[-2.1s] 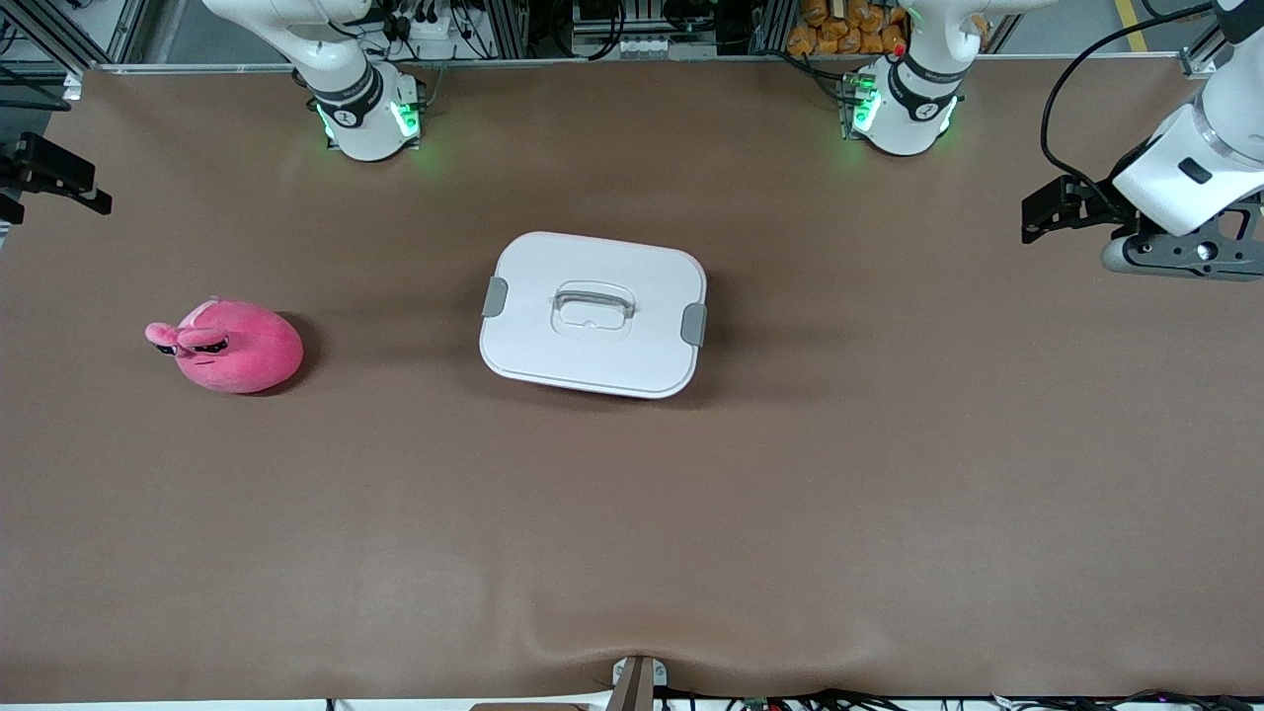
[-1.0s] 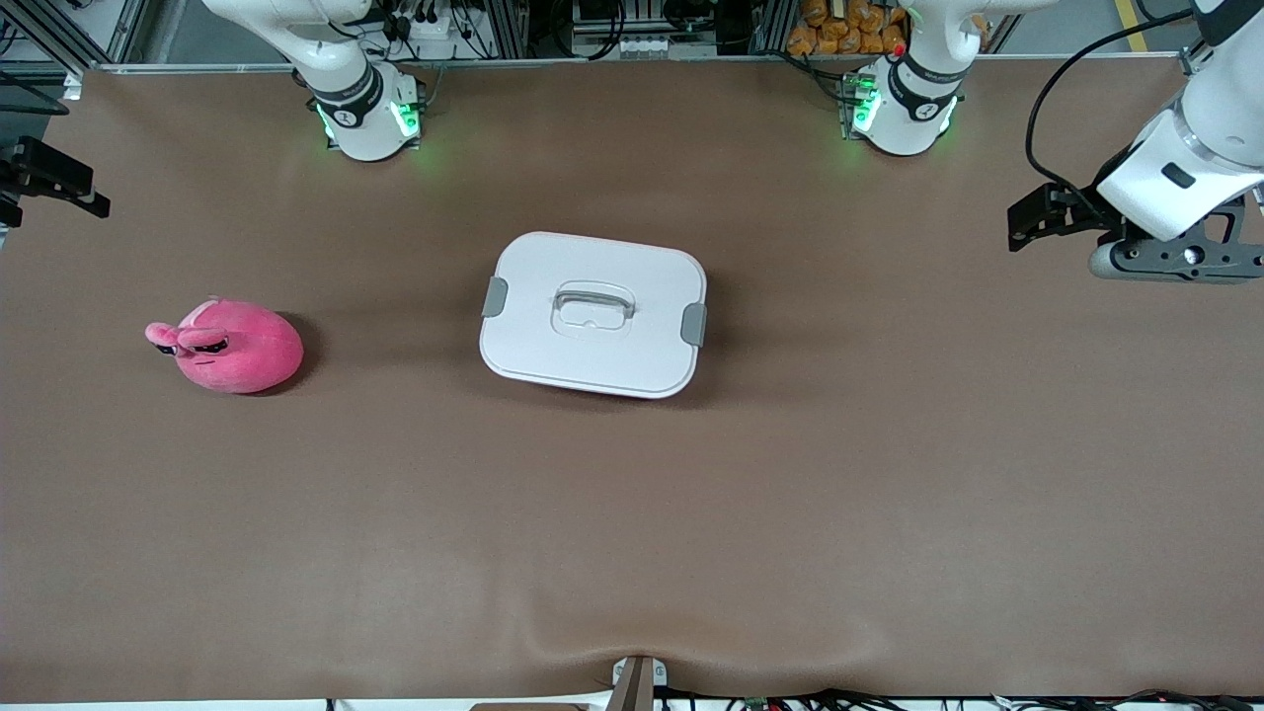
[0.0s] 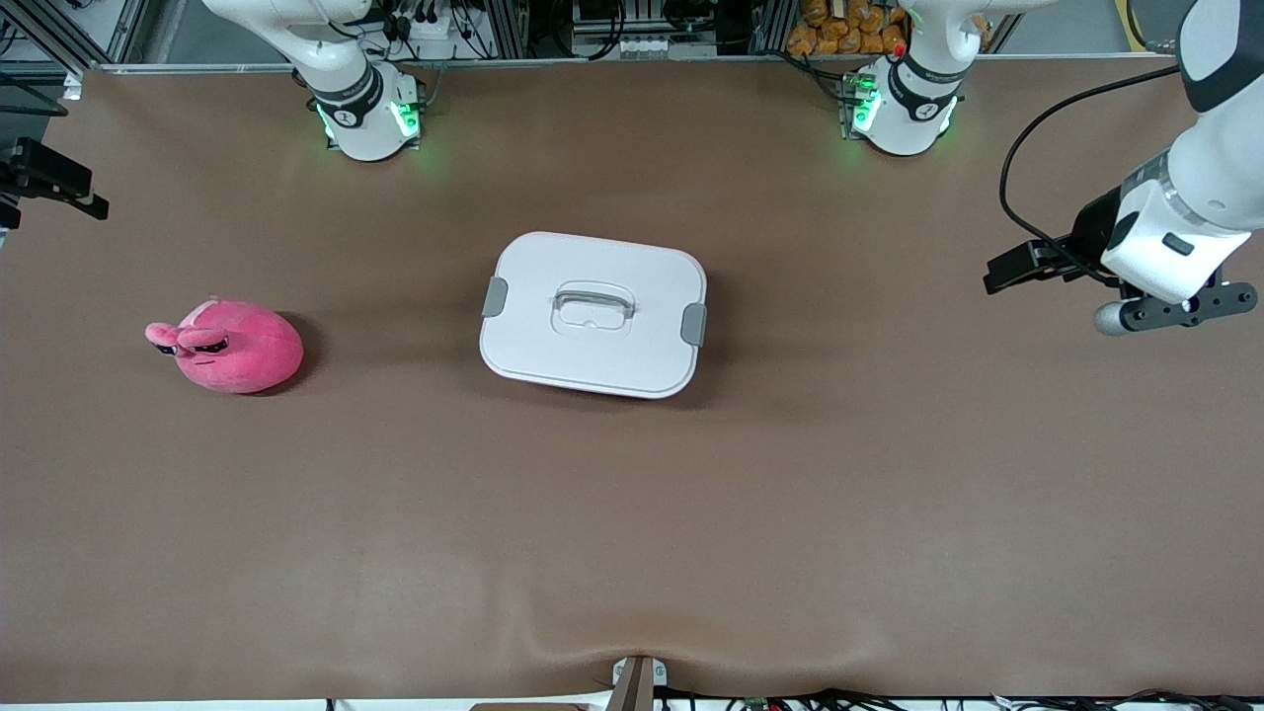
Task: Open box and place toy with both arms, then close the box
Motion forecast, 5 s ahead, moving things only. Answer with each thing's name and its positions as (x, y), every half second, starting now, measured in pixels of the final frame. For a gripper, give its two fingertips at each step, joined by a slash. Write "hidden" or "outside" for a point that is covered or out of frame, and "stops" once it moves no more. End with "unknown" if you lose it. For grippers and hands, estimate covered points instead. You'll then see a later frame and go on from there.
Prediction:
robot's left gripper: (996, 294)/(1069, 281) (903, 309)/(971, 291) (774, 313)/(834, 284) (667, 289)/(723, 254) (599, 280)/(638, 236) (580, 307)/(607, 262) (586, 313)/(603, 281) (586, 311)/(601, 284) (587, 309)/(598, 288) (589, 304)/(595, 292) (590, 299)/(592, 296)
robot's right gripper: (21, 220)/(103, 212) (21, 220)/(103, 212) (27, 227)/(108, 219) (28, 233)/(108, 226) (25, 238)/(103, 233) (33, 247)/(110, 237) (57, 270)/(129, 248) (94, 280)/(155, 246) (112, 304)/(164, 260) (129, 330)/(165, 274) (155, 358)/(174, 299)

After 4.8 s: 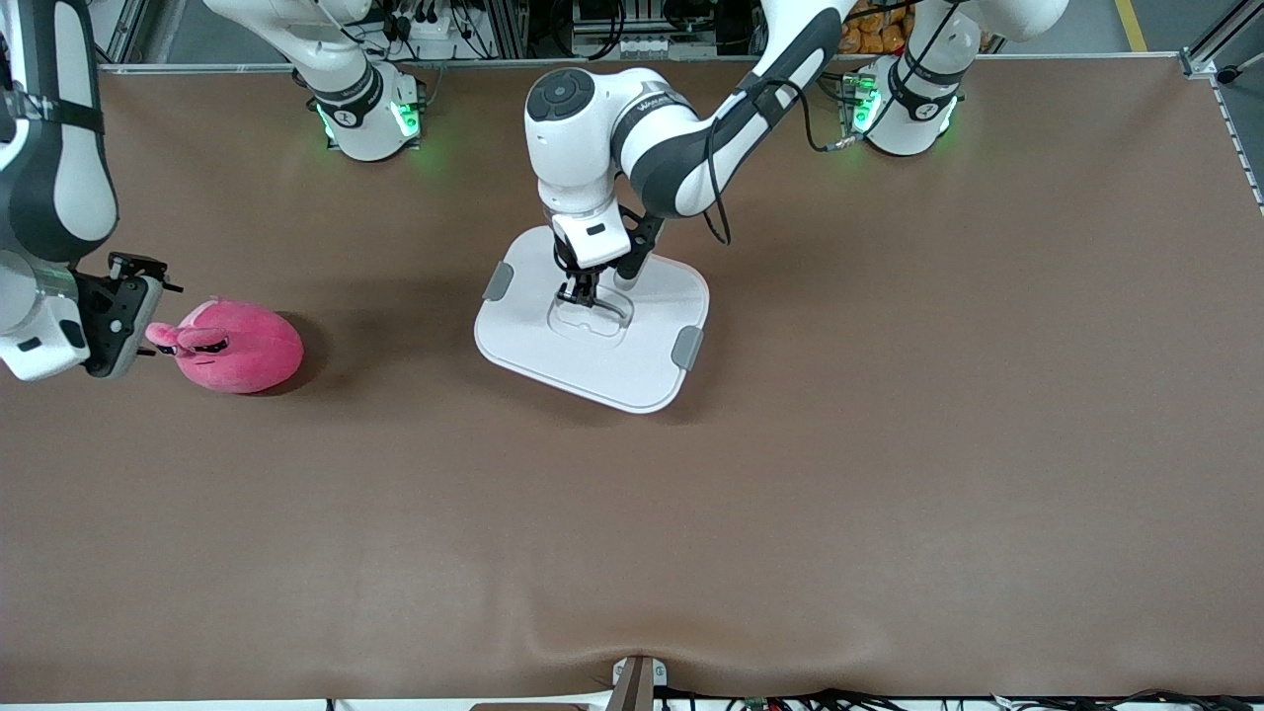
white box lid with grey handle: (591, 320) (591, 329) (591, 338) (626, 365) (719, 419) (812, 473) (882, 484) (892, 475) (888, 469) stops
pink plush toy: (231, 346) (231, 346) (231, 346) (232, 346) (234, 347) (236, 347) (239, 348) (238, 343) (231, 327) (267, 316) (319, 307)
robot's left gripper: (590, 299)/(592, 296) (592, 302)/(593, 299) (591, 308)/(592, 305) (595, 318)/(596, 315) (655, 362)/(655, 358) (810, 449)/(809, 445) (902, 474)/(901, 470) (904, 461)/(903, 456) stops
robot's right gripper: (147, 347)/(173, 289) (166, 369)/(179, 309) (188, 373)/(196, 316) (196, 371)/(202, 320) (212, 364)/(216, 326) (215, 358)/(217, 331) (221, 349)/(222, 339) (212, 337)/(213, 330) (195, 321)/(197, 313) (217, 310)/(221, 303) (268, 305)/(274, 299)

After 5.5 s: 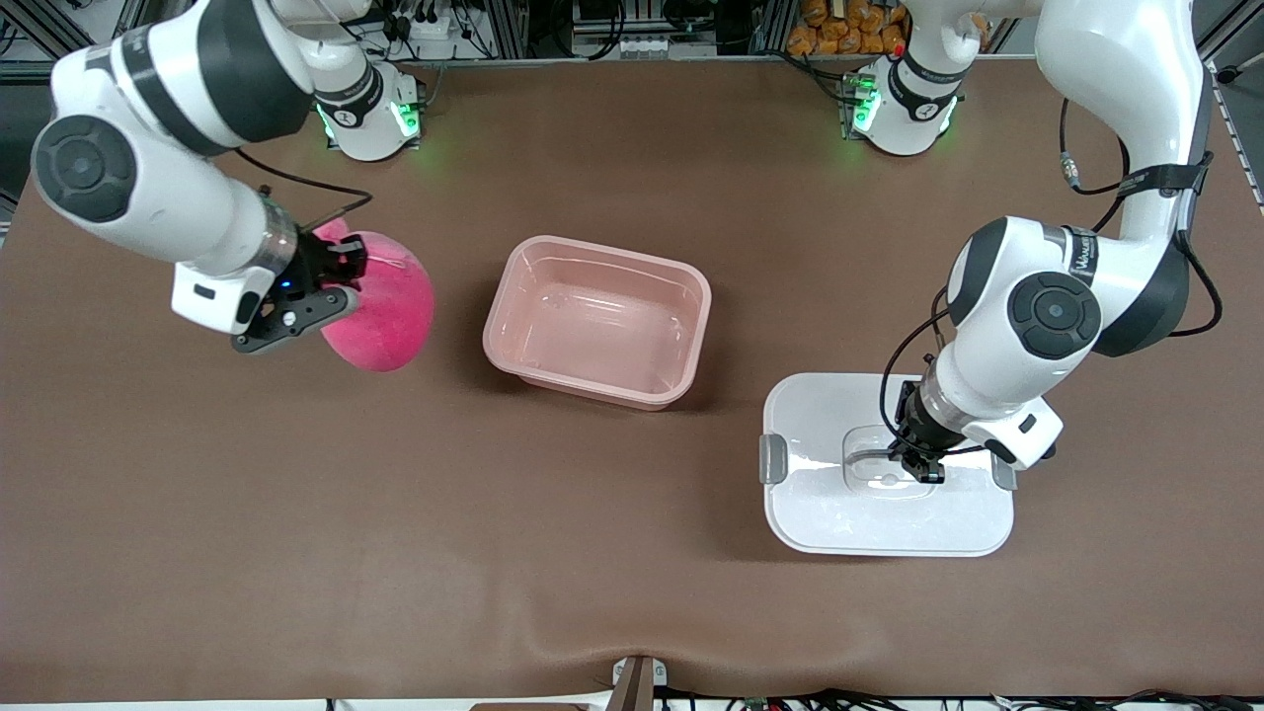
pink plush toy: (373, 298) (435, 300) (497, 302) (523, 301) (541, 301) (543, 305) (542, 313) (548, 322) (557, 329) (571, 331) (591, 335)
robot's right gripper: (346, 289)/(354, 285) (429, 275)/(438, 274) (481, 292)/(490, 293) (500, 289)/(508, 290) (532, 288)/(540, 289) (527, 297)/(535, 298) (530, 314)/(538, 315) (537, 328)/(544, 330) (556, 335)/(563, 337) (588, 345)/(595, 347) (616, 349)/(623, 351)

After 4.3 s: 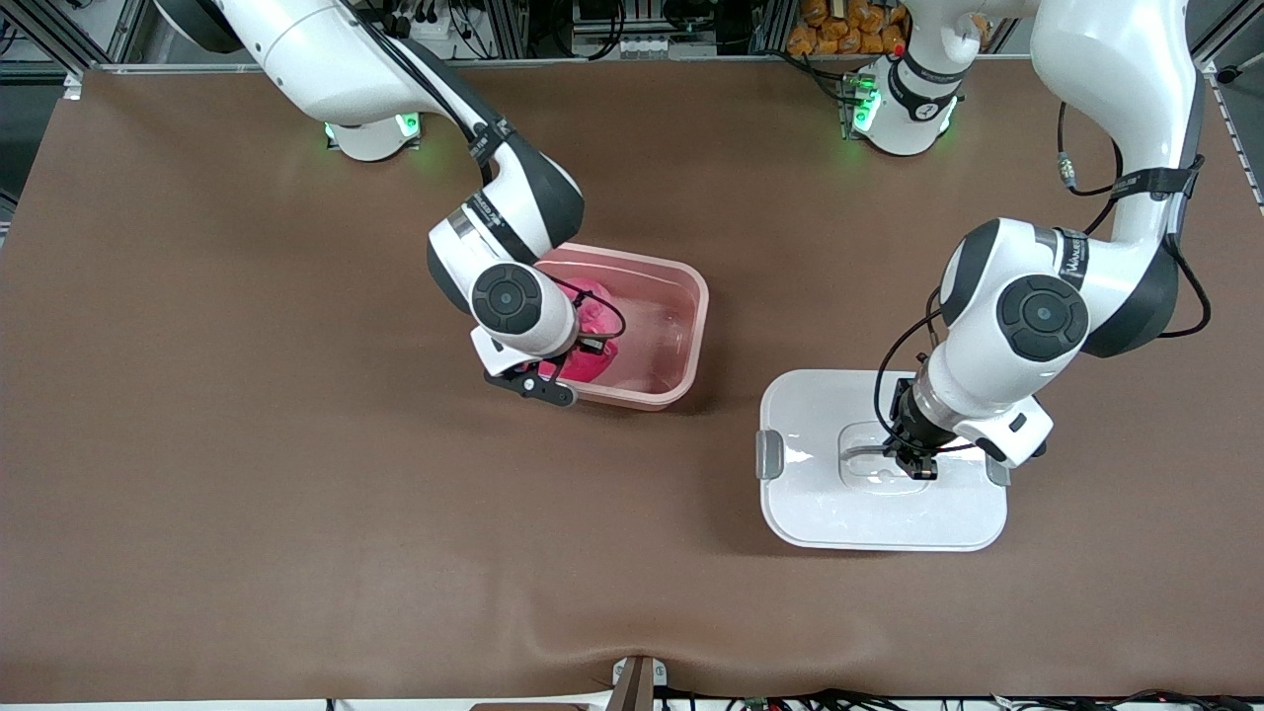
white box lid with grey handle: (881, 460) (881, 460) (881, 460) (881, 460) (881, 461) (877, 465) (869, 461) (831, 430) (758, 381) (684, 332) (629, 306)
pink plush toy: (563, 330) (582, 333) (597, 336) stops
robot's left gripper: (895, 450)/(894, 445) (895, 450)/(894, 445) (895, 449)/(894, 445) (894, 449)/(893, 445) (894, 450)/(893, 445) (884, 450)/(884, 445) (886, 446)/(885, 441) (854, 403)/(854, 399) (743, 317)/(744, 313) (688, 294)/(690, 291) (628, 287)/(629, 284)
robot's right gripper: (569, 341)/(576, 343) (610, 347)/(617, 348) (622, 351)/(636, 354) (607, 347)/(657, 359) (609, 350)/(662, 362) (615, 351)/(668, 369) (610, 350)/(662, 371) (560, 347)/(614, 375) (456, 337)/(510, 378) (403, 328)/(457, 372) (311, 304)/(374, 341)

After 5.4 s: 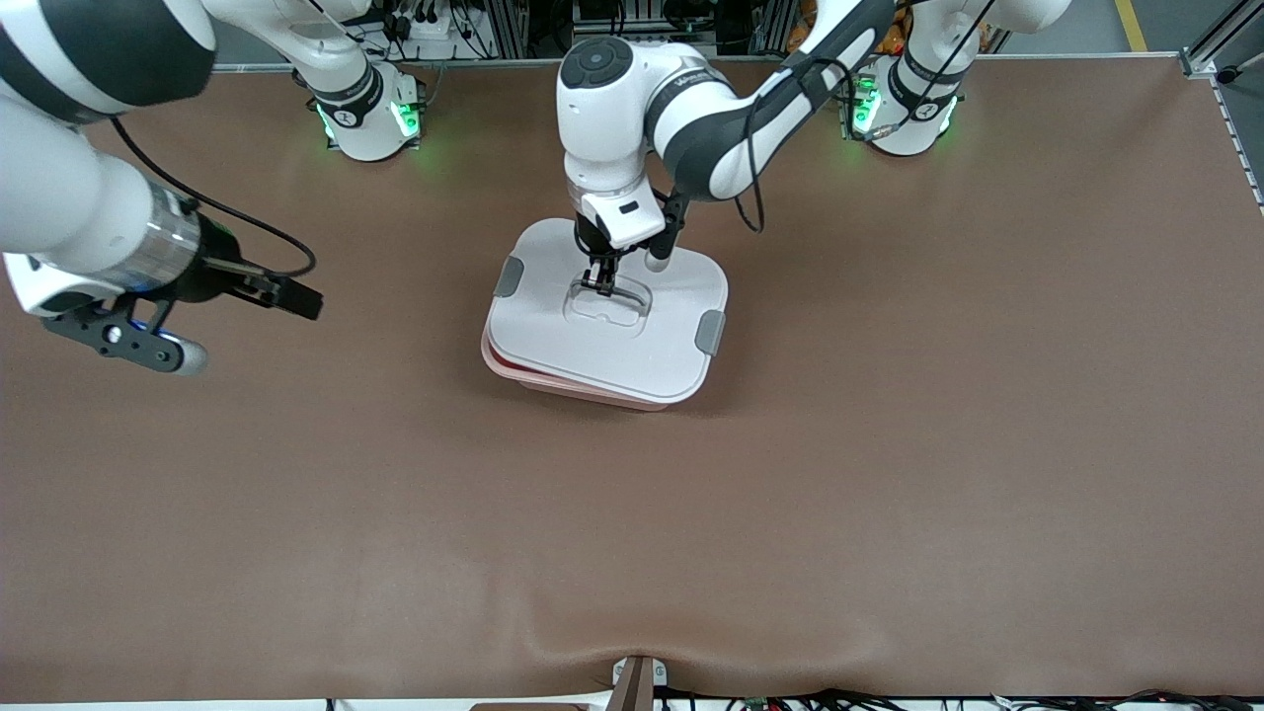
robot's left gripper: (608, 288)/(610, 285) (603, 291)/(604, 288) (597, 298)/(598, 295) (594, 297)/(595, 294) (591, 301)/(592, 298) (591, 306)/(592, 303) (592, 305)/(593, 302) (592, 308)/(593, 305) (589, 307)/(590, 304) (584, 318)/(592, 290) (583, 324)/(594, 279)
robot's right gripper: (241, 283)/(314, 308) (132, 253)/(216, 264) (19, 233)/(107, 230) (19, 227)/(102, 224) (25, 220)/(107, 216) (8, 222)/(93, 221) stops

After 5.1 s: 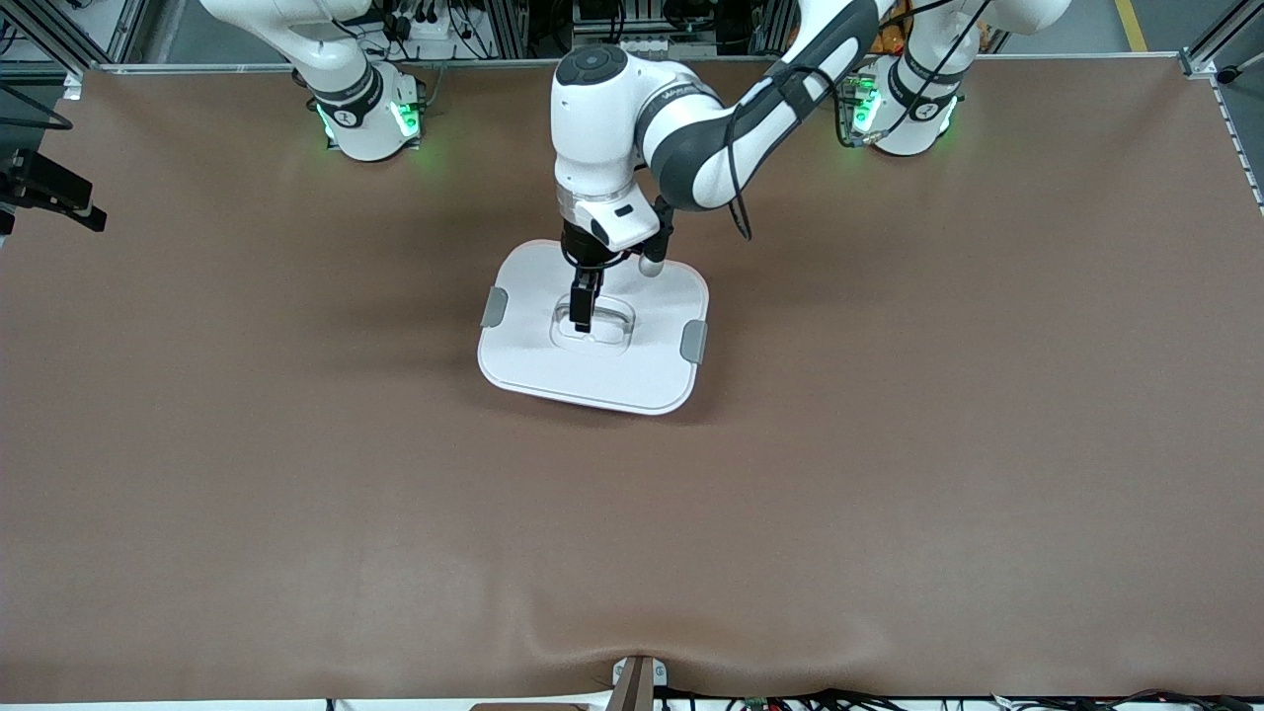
robot's left gripper: (586, 325)/(597, 280) (612, 330)/(623, 281) (734, 401)/(735, 342) (873, 465)/(862, 399) (936, 457)/(931, 388) (993, 413)/(1003, 346) (1024, 353)/(1061, 298) (1039, 293)/(1104, 263) (1061, 256)/(1146, 254) stops

